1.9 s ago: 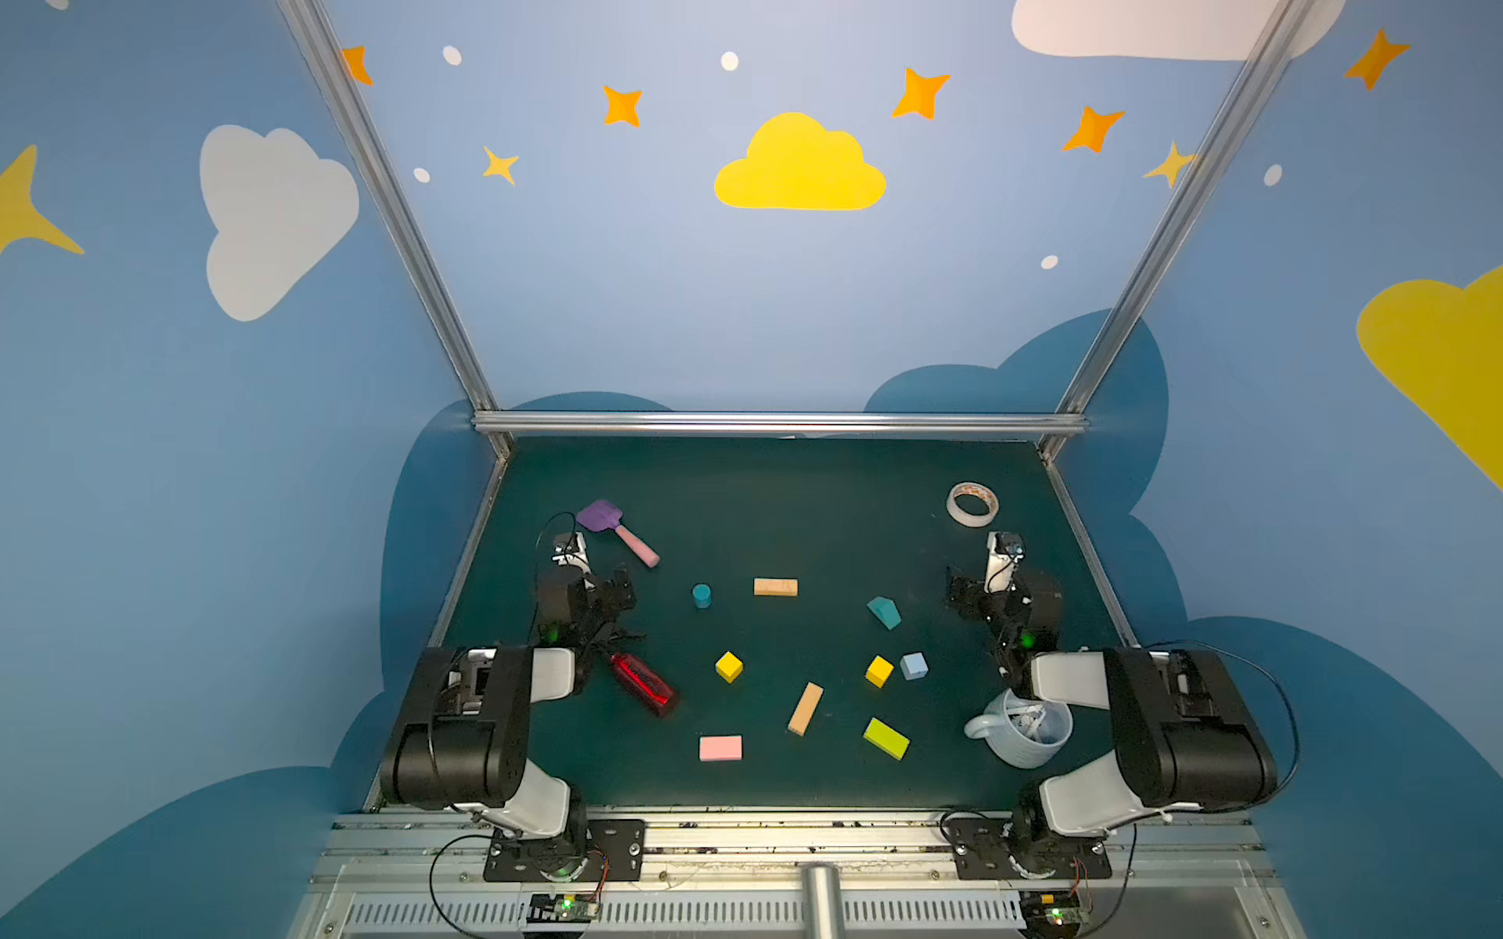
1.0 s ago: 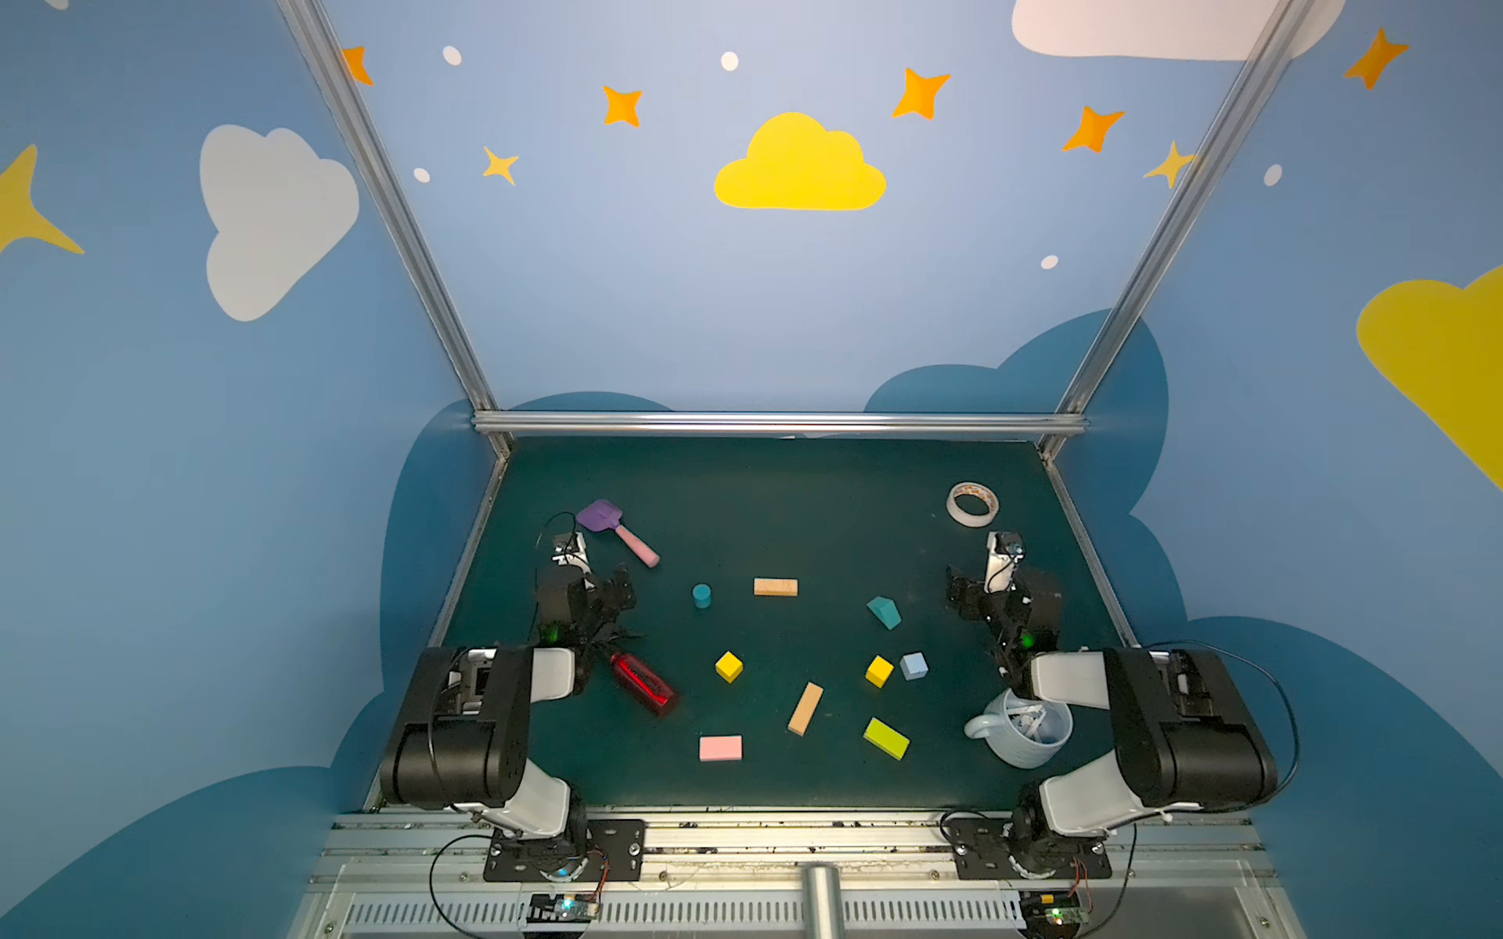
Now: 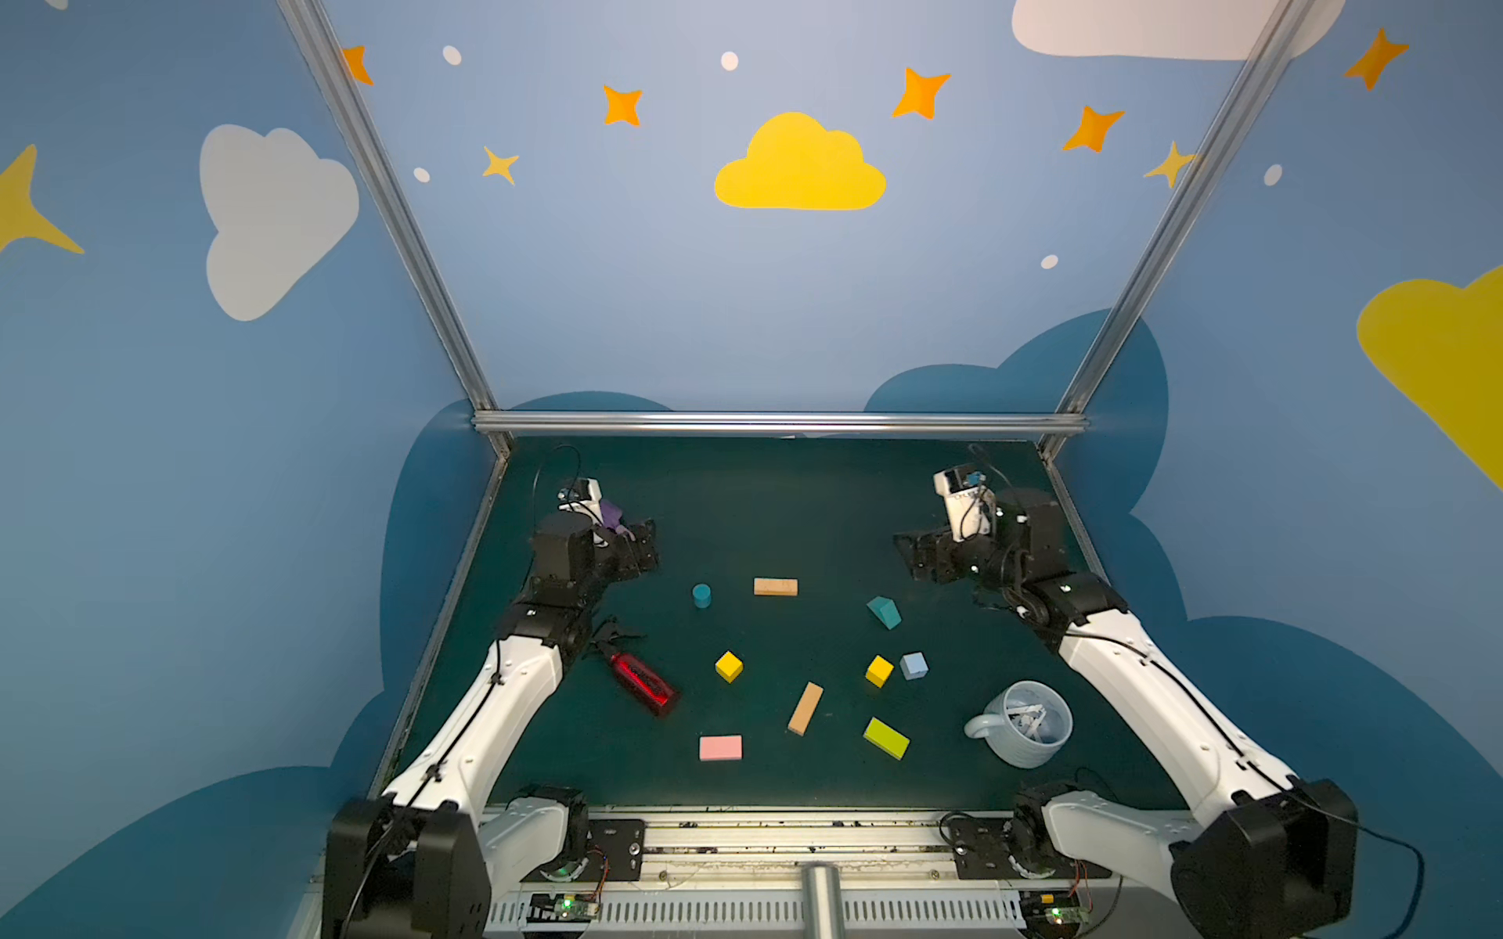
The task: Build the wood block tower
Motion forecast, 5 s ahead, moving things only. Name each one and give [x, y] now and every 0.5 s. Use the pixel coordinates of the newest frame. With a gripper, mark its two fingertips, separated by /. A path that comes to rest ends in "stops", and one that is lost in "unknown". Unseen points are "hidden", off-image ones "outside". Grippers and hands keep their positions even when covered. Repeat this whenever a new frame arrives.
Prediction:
tan wooden block: [805, 709] [805, 709] [805, 709] hidden hidden hidden hidden hidden hidden [780, 622] [778, 615]
left gripper: [653, 533]/[653, 566] [674, 563]/[669, 608] [681, 580]/[672, 634] [667, 585]/[661, 642] [659, 587]/[655, 646] stops
right gripper: [897, 540]/[911, 573] [817, 631]/[845, 660] [791, 718]/[827, 737] [786, 711]/[819, 732] [783, 712]/[817, 733] [787, 715]/[817, 735] [789, 702]/[813, 719] [787, 655]/[803, 676] [774, 625]/[783, 646] [777, 613]/[780, 634] [779, 605]/[780, 624]

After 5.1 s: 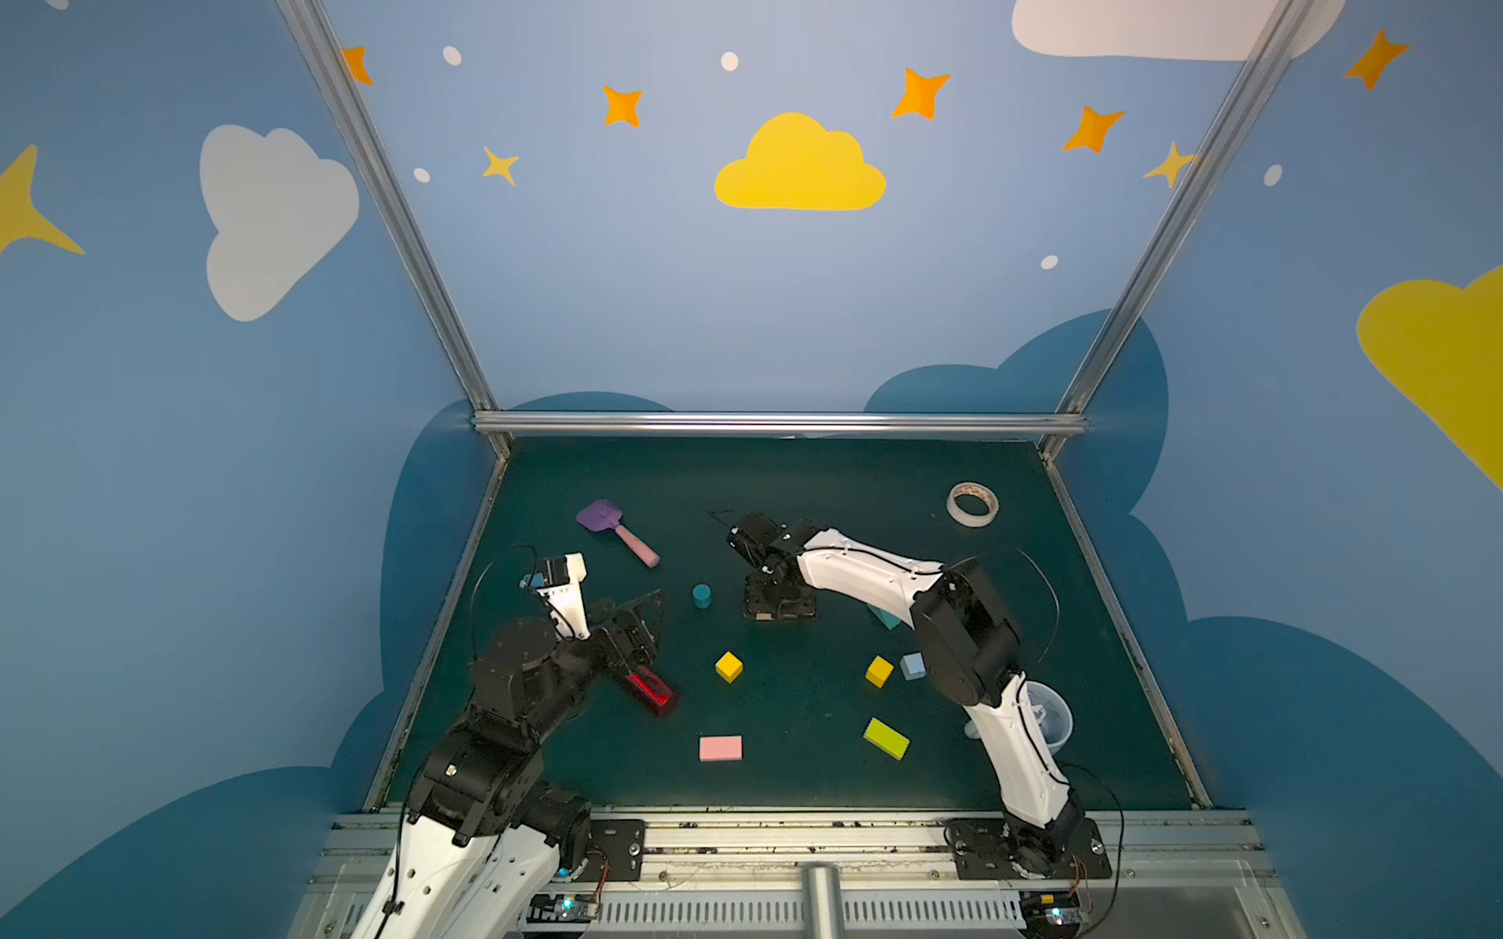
left gripper: [660, 594]/[653, 653] [658, 594]/[653, 653] [658, 594]/[653, 653] [659, 594]/[653, 653] [660, 594]/[653, 653] [660, 594]/[653, 653] [660, 596]/[653, 653] [665, 593]/[654, 649] [696, 578]/[683, 619] [747, 560]/[740, 572] [746, 569]/[740, 576]
right gripper: [780, 603]/[780, 622] [777, 596]/[777, 615] [777, 594]/[777, 613] [776, 594]/[776, 613] [775, 594]/[775, 613] [775, 593]/[775, 613] [775, 592]/[775, 614] [778, 578]/[783, 602] [796, 563]/[808, 582] [822, 573]/[829, 582] [814, 575]/[820, 583]

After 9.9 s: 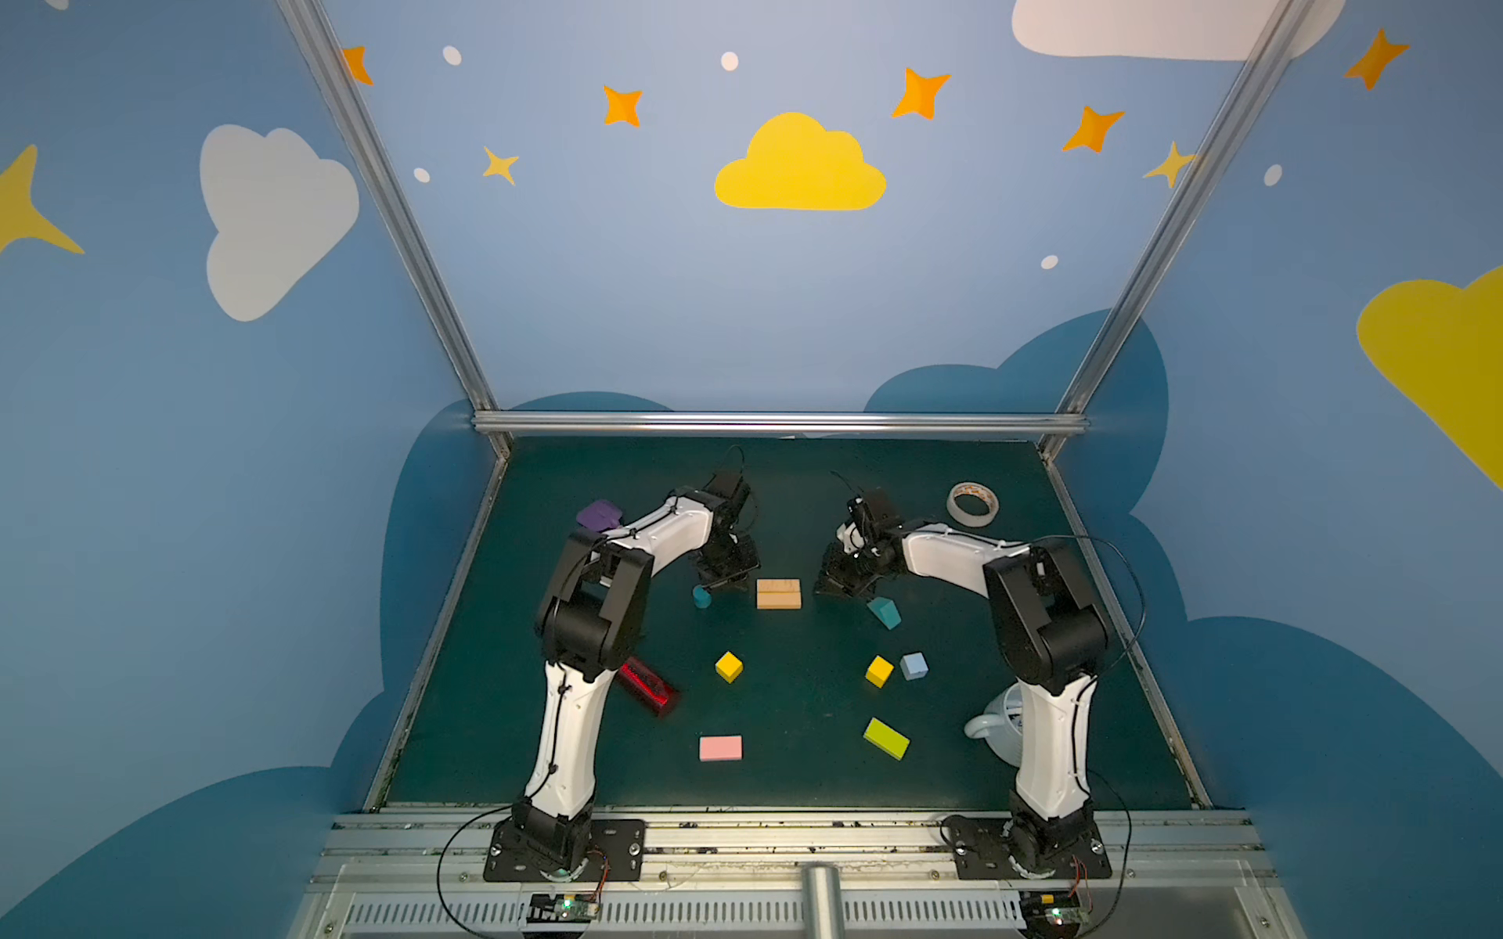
lime green block: [885, 739] [885, 739] [885, 739] [885, 739] [885, 739] [885, 741] [883, 745] [881, 746] [866, 720] [838, 667] [806, 614]
left gripper: [749, 582]/[744, 587] [747, 536]/[739, 550] [748, 541]/[743, 567] [749, 559]/[739, 598] [753, 565]/[742, 609] [756, 566]/[747, 613] [756, 566]/[747, 613] [756, 567]/[747, 614] [754, 570]/[745, 617] [746, 572]/[737, 619] [717, 570]/[708, 621]
right gripper: [815, 585]/[820, 592] [828, 562]/[840, 573] [843, 641]/[868, 658] [867, 737]/[900, 732] [869, 758]/[906, 742] [866, 754]/[903, 737] [868, 751]/[899, 738] [865, 749]/[898, 739] [851, 723]/[883, 714] [824, 671]/[855, 664] [789, 614]/[821, 609]

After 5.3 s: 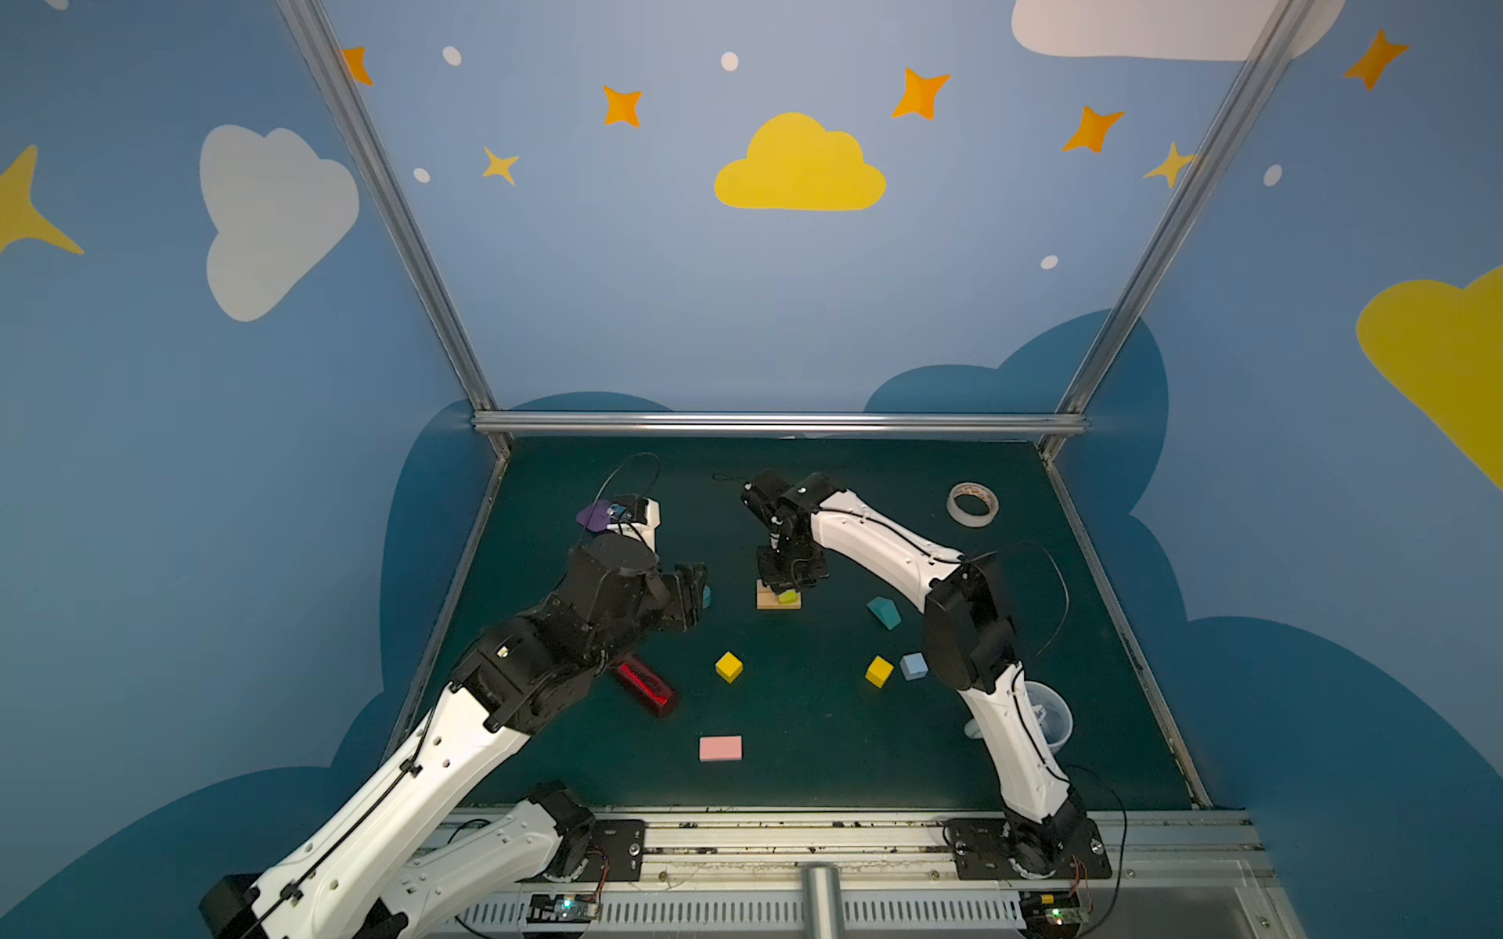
left gripper: [705, 570]/[695, 624] [700, 570]/[693, 624] [702, 570]/[693, 624] [702, 570]/[693, 624] [703, 570]/[695, 623] [704, 571]/[695, 625] [702, 573]/[693, 627] [702, 575]/[693, 629] [700, 575]/[690, 631] [703, 582]/[691, 637] [718, 621]/[700, 672]

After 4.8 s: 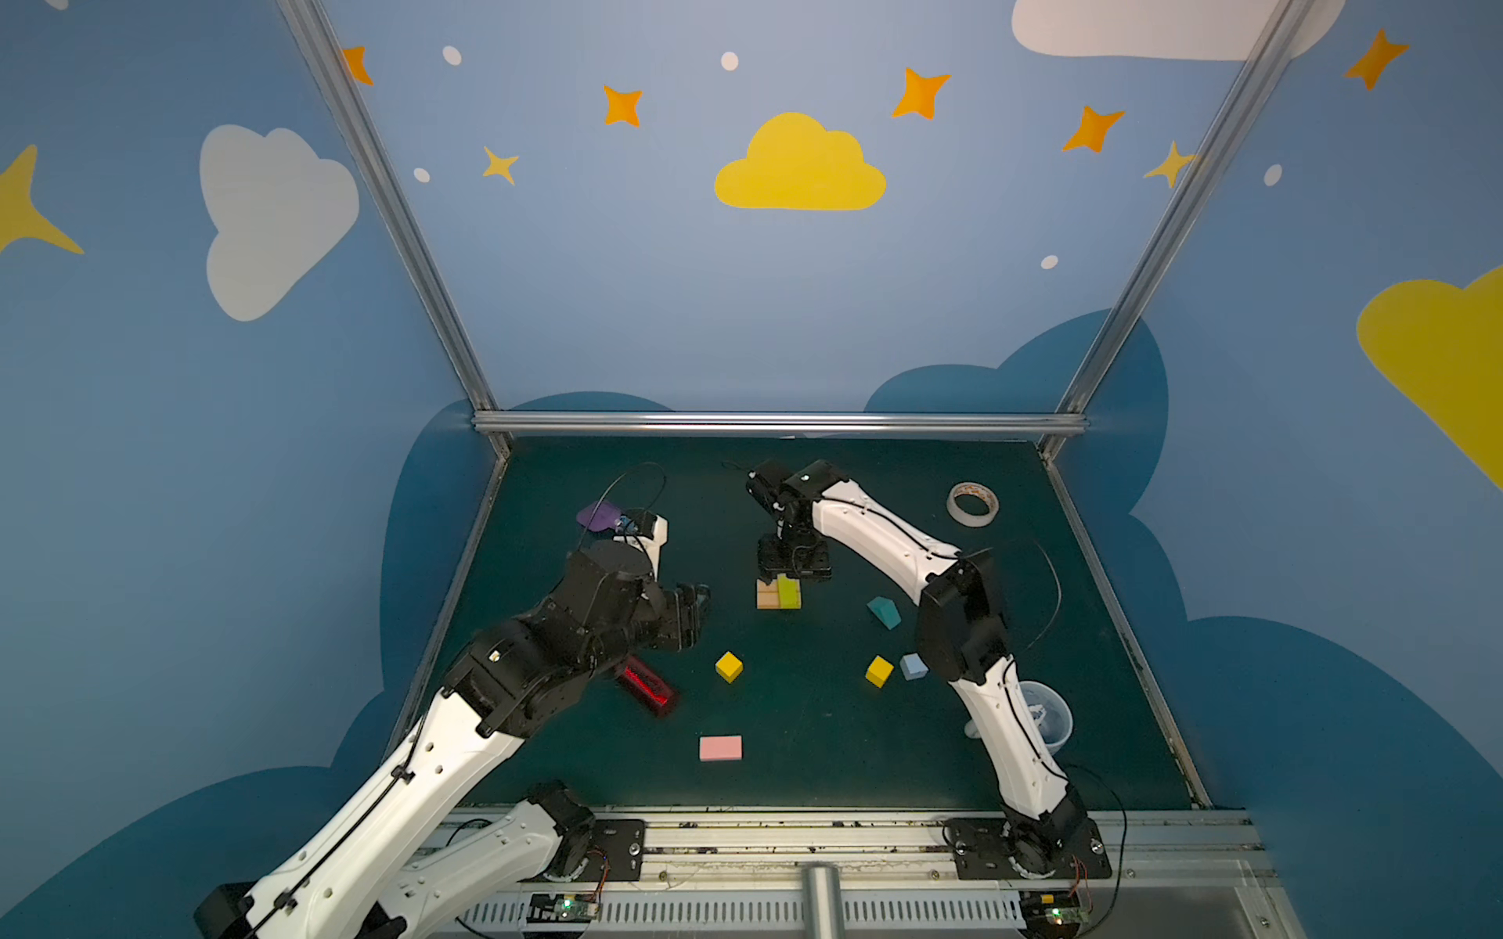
pink block: [721, 749] [721, 749] [721, 749] [721, 749] [721, 749] [721, 749] [726, 752] [757, 720] [769, 641] [784, 603] [783, 595]
left gripper: [707, 592]/[693, 646] [735, 664]/[712, 711] [735, 709]/[735, 751] [734, 750]/[756, 788] [725, 737]/[746, 774] [721, 731]/[740, 765] [725, 738]/[742, 756] [745, 706]/[773, 719] [755, 633]/[786, 636] [770, 596]/[801, 598] [769, 588]/[798, 591]
right gripper: [766, 577]/[815, 577] [803, 566]/[850, 577] [819, 575]/[857, 591] [834, 584]/[864, 603] [831, 577]/[862, 596] [831, 575]/[862, 594] [834, 577]/[864, 598] [836, 574]/[866, 592] [836, 550]/[864, 571] [841, 523]/[867, 544] [841, 516]/[865, 537]

